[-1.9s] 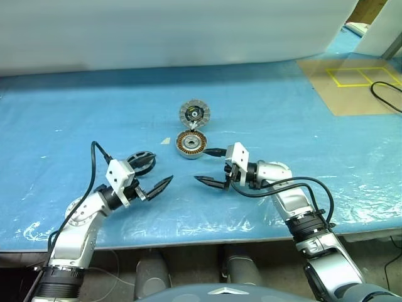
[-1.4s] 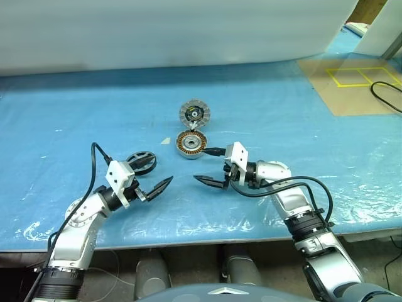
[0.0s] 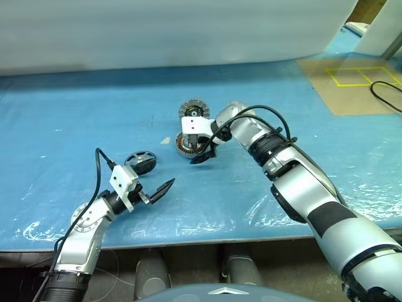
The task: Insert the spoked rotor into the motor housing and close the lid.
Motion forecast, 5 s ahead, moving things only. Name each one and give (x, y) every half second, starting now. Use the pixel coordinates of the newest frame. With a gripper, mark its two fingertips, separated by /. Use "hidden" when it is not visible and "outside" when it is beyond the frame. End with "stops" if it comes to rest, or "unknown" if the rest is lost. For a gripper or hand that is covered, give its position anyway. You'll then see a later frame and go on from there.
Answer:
motor housing with copper coils: (191, 144) (192, 144) (193, 145) (189, 159) (189, 166) stops
round ribbed motor lid: (195, 114) (196, 114) (194, 115) (186, 127) (182, 134) stops
left gripper: (156, 159)/(175, 178) (157, 158)/(176, 177) (158, 157)/(177, 177) (157, 158)/(176, 178) (160, 159)/(178, 180) (168, 160)/(184, 183) (171, 165)/(186, 187) stops
right gripper: (190, 142)/(190, 163) (193, 144)/(193, 165) (195, 150)/(196, 160) (193, 165)/(194, 172) (190, 160)/(194, 180) (208, 144)/(204, 169) (247, 147)/(234, 165) (264, 154)/(249, 167) (269, 156)/(253, 170) (264, 158)/(255, 167) (260, 158)/(254, 164)

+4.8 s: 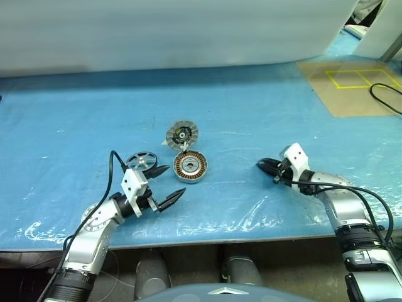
small metal ring washer: (261, 163) (255, 160) (254, 160) (241, 159) (207, 155) (186, 157) (189, 163) stops
left gripper: (170, 166)/(186, 188) (170, 165)/(185, 187) (170, 164)/(185, 186) (169, 164)/(185, 186) (164, 166)/(181, 187) (156, 169)/(175, 189) stops
right gripper: (261, 160)/(256, 164) (259, 155)/(250, 163) (256, 155)/(249, 163) (240, 156)/(237, 161) (207, 152)/(204, 158) (186, 153)/(183, 160) (189, 158)/(186, 165) (189, 159)/(187, 166) (189, 159)/(187, 166) (190, 156)/(187, 168) (189, 154)/(186, 167)

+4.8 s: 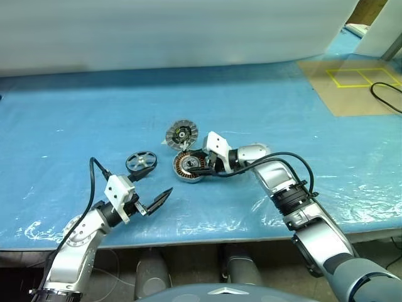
right gripper: (190, 154)/(187, 171) (188, 155)/(186, 162) (187, 159)/(185, 163) (188, 162)/(186, 165) (189, 160)/(187, 163) (190, 159)/(188, 162) (187, 161)/(185, 164) (184, 161)/(183, 164) (182, 164)/(181, 167) (175, 157)/(174, 160) (184, 161)/(183, 163)

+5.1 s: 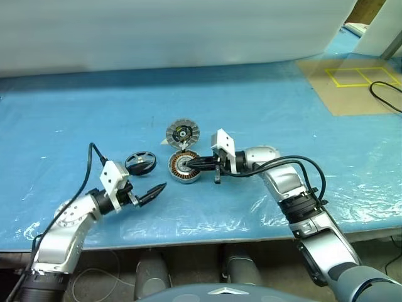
round ribbed motor lid: (183, 134) (183, 134) (183, 134) (187, 134) (191, 134) (197, 133) (198, 133) (198, 133) (198, 133) (198, 133) (192, 133)
spoked rotor: (141, 164) (142, 163) (142, 163) (144, 162) (146, 162) (146, 162) (146, 162) (147, 162) (148, 162) (152, 157) (160, 143)
left gripper: (151, 163)/(167, 182) (141, 139)/(153, 160) (139, 139)/(144, 159) (142, 137)/(142, 157) (144, 141)/(142, 161) (148, 143)/(144, 163) (147, 147)/(145, 164) (148, 152)/(146, 165) (149, 154)/(148, 165) (153, 150)/(151, 160) (160, 137)/(158, 146)
right gripper: (187, 162)/(185, 165) (190, 165)/(189, 168) (194, 169)/(193, 171) (197, 171)/(195, 173) (196, 173)/(195, 175) (194, 174)/(193, 177) (194, 174)/(193, 177) (194, 174)/(193, 177) (194, 174)/(193, 177) (194, 174)/(193, 177) (203, 169)/(202, 171)

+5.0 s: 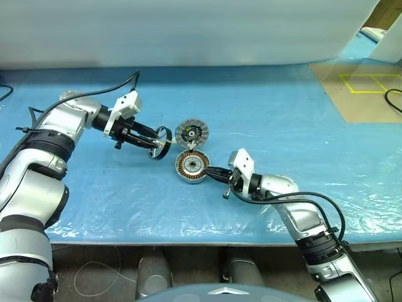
spoked rotor: (160, 143) (173, 152) (179, 155) (183, 156) (185, 157) (188, 158) (205, 157) (205, 158) stops
left gripper: (160, 137)/(158, 146) (171, 147)/(170, 156) (176, 149)/(176, 158) (181, 149)/(181, 159) (182, 150)/(182, 160) (184, 150)/(184, 162) (181, 140)/(183, 163) (179, 140)/(182, 162) (169, 146)/(175, 167) (167, 155)/(175, 176) (167, 156)/(176, 176)
right gripper: (203, 169)/(202, 171) (212, 161)/(211, 163) (213, 161)/(212, 163) (213, 160)/(212, 162) (214, 160)/(212, 162) (214, 160)/(212, 162) (214, 160)/(213, 163) (215, 157)/(214, 160) (211, 157)/(210, 159) (212, 149)/(205, 162) (210, 151)/(205, 160)

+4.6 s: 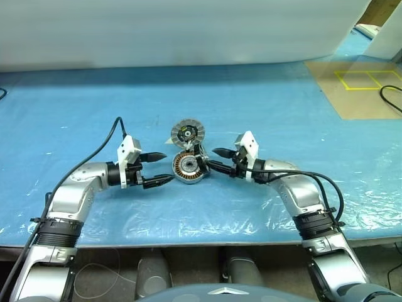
motor housing with copper coils: (189, 167) (186, 167) (183, 167) (183, 167) (183, 167) (183, 167) (182, 167) stops
round ribbed motor lid: (188, 134) (184, 134) (180, 135) (180, 135) (180, 135) (180, 135) (179, 134) (179, 134) (179, 134) stops
spoked rotor: (202, 159) (202, 157) (202, 155) (201, 147) (201, 150) (214, 149) (211, 152) (211, 152) (211, 150) (211, 149) (208, 151)
small metal ring washer: (189, 164) (186, 165) (183, 165) (183, 165) (183, 165) (183, 165) (182, 164) stops
right gripper: (212, 150)/(205, 162) (209, 152)/(205, 160) (207, 154)/(205, 158) (207, 146)/(204, 150) (204, 147)/(202, 152) (219, 145)/(217, 152) (224, 141)/(221, 156) (221, 136)/(217, 150) (214, 137)/(212, 151) (210, 131)/(210, 144) (209, 137)/(210, 151)

